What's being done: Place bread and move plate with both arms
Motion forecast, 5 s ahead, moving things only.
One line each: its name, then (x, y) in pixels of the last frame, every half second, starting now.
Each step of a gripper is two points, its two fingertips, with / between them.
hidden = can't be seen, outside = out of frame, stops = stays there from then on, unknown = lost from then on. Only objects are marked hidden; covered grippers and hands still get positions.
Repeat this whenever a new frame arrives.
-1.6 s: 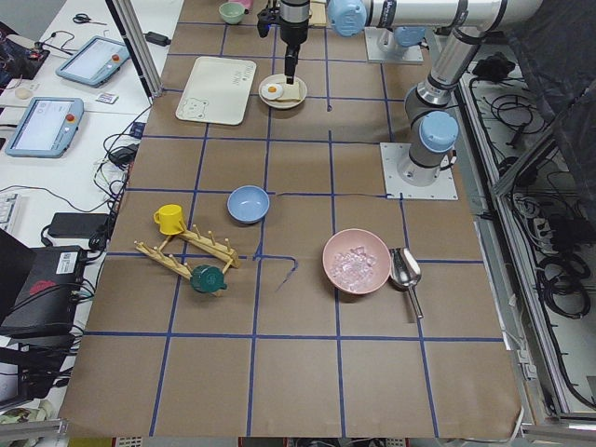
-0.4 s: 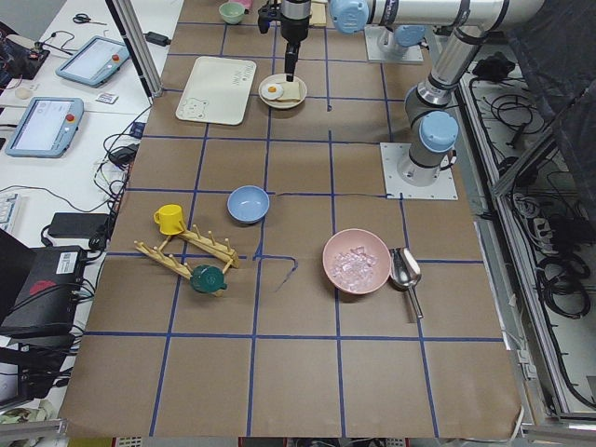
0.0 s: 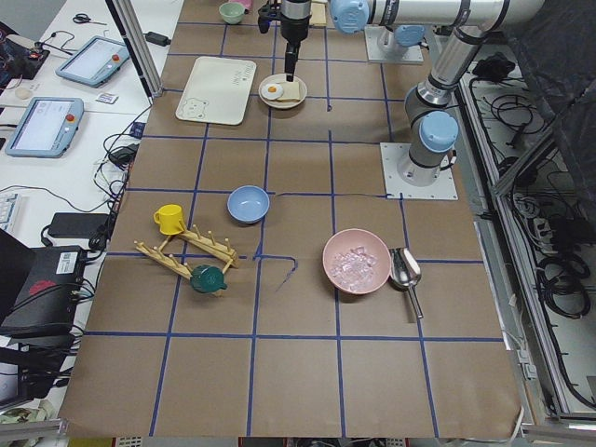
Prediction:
robot's right gripper: outside outside outside outside (290, 15)/outside (291, 25)/(290, 11) (289, 24)/(287, 12) (290, 23)/(288, 15) (290, 21)/(289, 18) (290, 20)/(290, 20) (287, 9)/(287, 9)

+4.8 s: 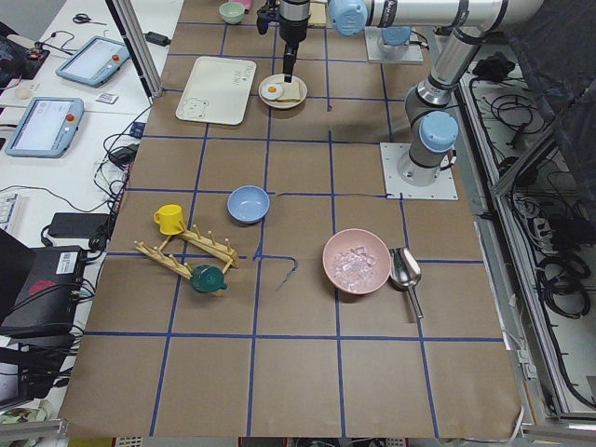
bread slice: hidden hidden hidden (287, 37) (285, 50) (283, 63) (280, 74) (271, 81) stops
robot's left gripper: (288, 83)/(292, 65) (289, 83)/(292, 65) (289, 83)/(292, 65) (289, 83)/(292, 65) (288, 83)/(292, 65) (288, 83)/(292, 65) (288, 83)/(292, 65) (288, 84)/(292, 65) (288, 84)/(291, 66) (286, 90)/(289, 72) (277, 99)/(281, 80)
robot's right gripper: (288, 16)/(288, 16) (286, 5)/(286, 5) (282, 0)/(282, 0) (283, 26)/(283, 26) (285, 43)/(285, 43) (278, 56)/(278, 56) (277, 65)/(277, 64) (276, 73)/(276, 71) (271, 69)/(270, 61) (260, 16)/(257, 3) outside

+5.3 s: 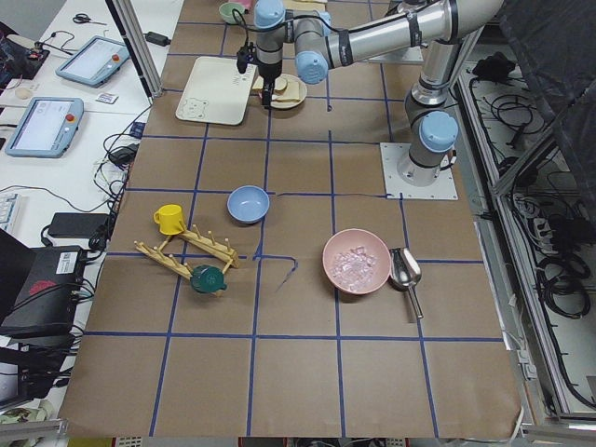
cream plate with bread and fried egg: (283, 91) (283, 91) (283, 91) (283, 91) (283, 91) (283, 91) (271, 85) (256, 77) (241, 73) (223, 84) (222, 85)
robot's left gripper: (268, 110)/(272, 90) (269, 116)/(271, 95) (274, 119)/(276, 101) (279, 118)/(281, 104) (281, 116)/(282, 108) (282, 109)/(282, 108) (279, 101)/(279, 100) (265, 92)/(265, 91) (236, 89)/(236, 88) (222, 99)/(222, 98) (219, 105)/(220, 97)

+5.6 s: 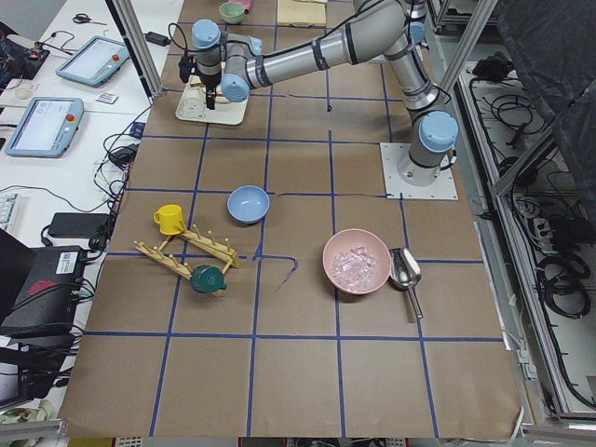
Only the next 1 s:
robot's left gripper: (212, 110)/(213, 90) (227, 106)/(226, 87) (255, 98)/(252, 78)

